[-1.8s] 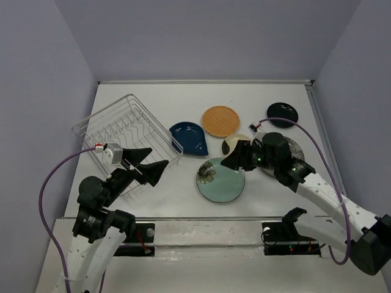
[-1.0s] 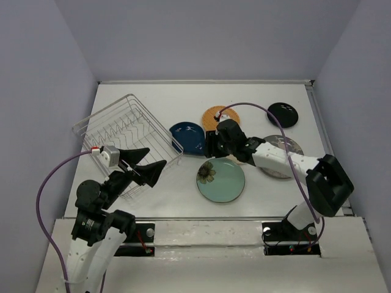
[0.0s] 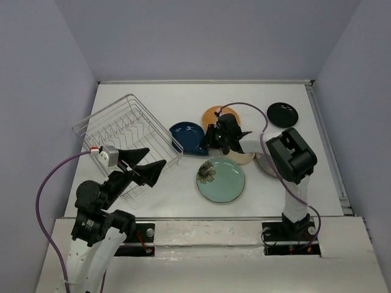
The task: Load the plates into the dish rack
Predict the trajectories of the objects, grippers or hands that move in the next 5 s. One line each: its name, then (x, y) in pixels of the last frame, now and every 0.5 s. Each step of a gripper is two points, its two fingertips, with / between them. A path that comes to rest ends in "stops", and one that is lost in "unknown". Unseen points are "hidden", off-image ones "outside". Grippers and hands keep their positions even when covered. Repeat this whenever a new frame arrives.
dark blue leaf-shaped plate: (189, 139) (193, 135) (186, 106) (157, 98) (145, 102) (142, 107) (140, 115) (141, 120) (144, 116) stops
wire dish rack: (128, 145) (128, 145) (128, 145) (128, 145) (128, 145) (128, 145) (129, 147) (133, 146) (138, 140) stops
left gripper: (149, 148)/(166, 161) (148, 148)/(165, 159) (134, 137)/(154, 143) (115, 127)/(136, 129) (112, 127)/(134, 128) (116, 131)/(138, 132) (118, 132)/(140, 133) (120, 131)/(141, 132) (119, 128)/(141, 128) (121, 130)/(144, 130) (125, 132)/(147, 132)
right gripper: (201, 145)/(203, 147) (206, 140)/(209, 142) (201, 113)/(203, 115) (165, 108)/(168, 108) (150, 112)/(153, 110) (148, 117)/(151, 115) (146, 125)/(150, 124) (148, 130)/(152, 127) (149, 118)/(158, 112) (185, 142)/(194, 145) (219, 169)/(227, 177)

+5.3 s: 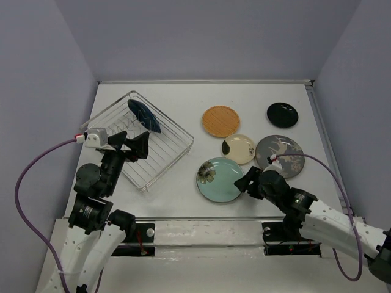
green plate with flower: (221, 180) (221, 180) (216, 178) (217, 156) (185, 124) (152, 111) (136, 106) (134, 106) (133, 115) stops
left gripper: (126, 132)/(148, 132) (127, 132)/(149, 132) (126, 132)/(148, 133) (125, 132)/(148, 133) (118, 133)/(141, 132) stops
right gripper: (235, 183)/(242, 191) (233, 183)/(240, 190) (233, 185)/(235, 187) (234, 160)/(236, 163) (204, 123)/(205, 126) (166, 109)/(169, 111) (141, 107)/(144, 108) (137, 111)/(140, 109) (136, 118)/(140, 117) (166, 127)/(172, 135) (238, 161)/(244, 168)

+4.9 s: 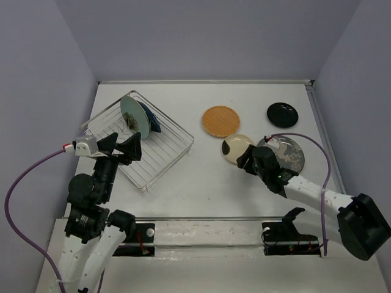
small cream plate: (238, 149) (238, 149) (236, 149) (235, 148) (191, 129) (135, 112) (126, 115) (129, 111) (129, 123) (131, 126) (131, 126)
left gripper: (117, 133)/(140, 132) (119, 132)/(141, 132) (119, 132)/(142, 132) (119, 132)/(142, 132) (106, 137)/(128, 132) (75, 153)/(93, 138) (77, 152)/(95, 137) (78, 151)/(96, 137) (80, 149)/(98, 137) (85, 147)/(104, 136) (93, 144)/(113, 136)
right gripper: (237, 161)/(243, 168) (244, 161)/(248, 168) (243, 159)/(246, 163) (245, 159)/(247, 161) (205, 135)/(207, 137) (145, 115)/(147, 117) (132, 123)/(135, 122) (134, 119)/(138, 118) (133, 128)/(138, 127) (168, 126)/(177, 126) (225, 125)/(230, 131)

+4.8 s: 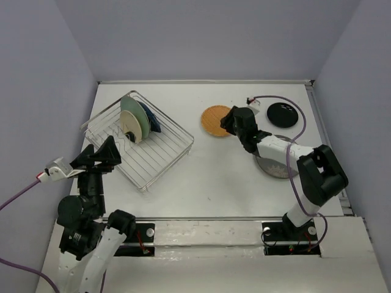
orange woven plate: (219, 121) (219, 121) (211, 107) (189, 103) (139, 117) (122, 119) (125, 124) (131, 131) (135, 132) stops
right gripper: (221, 121)/(225, 128) (232, 129)/(237, 135) (223, 115)/(226, 119) (200, 110)/(202, 112) (147, 123)/(149, 124) (125, 127)/(129, 126) (127, 131)/(131, 129) (148, 121)/(150, 132) (185, 122)/(188, 135) (155, 134)/(161, 151) (142, 129)/(147, 145)

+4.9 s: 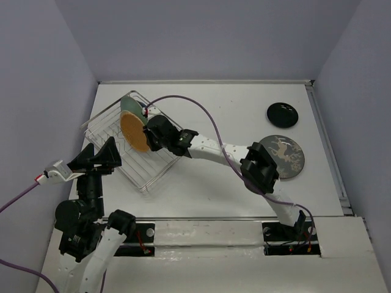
orange woven plate: (135, 132) (128, 128) stops
small black plate: (282, 115) (282, 115) (282, 115) (282, 115) (282, 115) (280, 112) (257, 93) (192, 94) (125, 119) (116, 122) (122, 122)
left gripper: (92, 143)/(112, 137) (92, 143)/(112, 137) (92, 143)/(113, 137) (93, 143)/(114, 137) (94, 143)/(115, 138) (94, 143)/(116, 138) (94, 143)/(115, 137) (90, 143)/(111, 135) (84, 146)/(104, 136) (81, 147)/(102, 137) (81, 148)/(101, 137)
right gripper: (144, 130)/(148, 146) (133, 121)/(139, 138) (179, 111)/(182, 124) (249, 108)/(250, 117) (289, 125)/(294, 132) (289, 125)/(292, 130) (269, 105)/(271, 108) (208, 102)/(210, 105) (139, 125)/(141, 127) (122, 131)/(125, 130) (125, 131)/(128, 130)

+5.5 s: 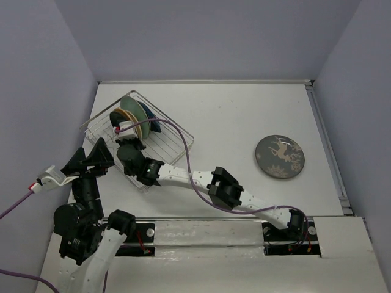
small black plate: (122, 127) (121, 128) (119, 135) (120, 135) (120, 135) (120, 135) (120, 135) (120, 135) (120, 135) hidden hidden
grey plate with deer pattern: (280, 157) (280, 157) (280, 157) (280, 157) (280, 157) (276, 152) (269, 146) (253, 127) (203, 106) (147, 119) (119, 127)
left gripper: (81, 148)/(101, 137) (81, 148)/(101, 137) (82, 147)/(102, 138) (86, 146)/(106, 139) (89, 145)/(110, 140) (89, 145)/(109, 141) (89, 145)/(109, 141) (91, 144)/(112, 140) (93, 141)/(115, 136) (92, 141)/(113, 135) (90, 140)/(111, 135)
right gripper: (125, 136)/(128, 134) (124, 136)/(129, 135) (129, 138)/(138, 143) (197, 148)/(201, 161) (283, 168)/(288, 173) (285, 163)/(288, 170) (279, 159)/(281, 164) (266, 140)/(268, 143) (222, 114)/(224, 117) (161, 121)/(164, 124) (129, 126)/(132, 129)

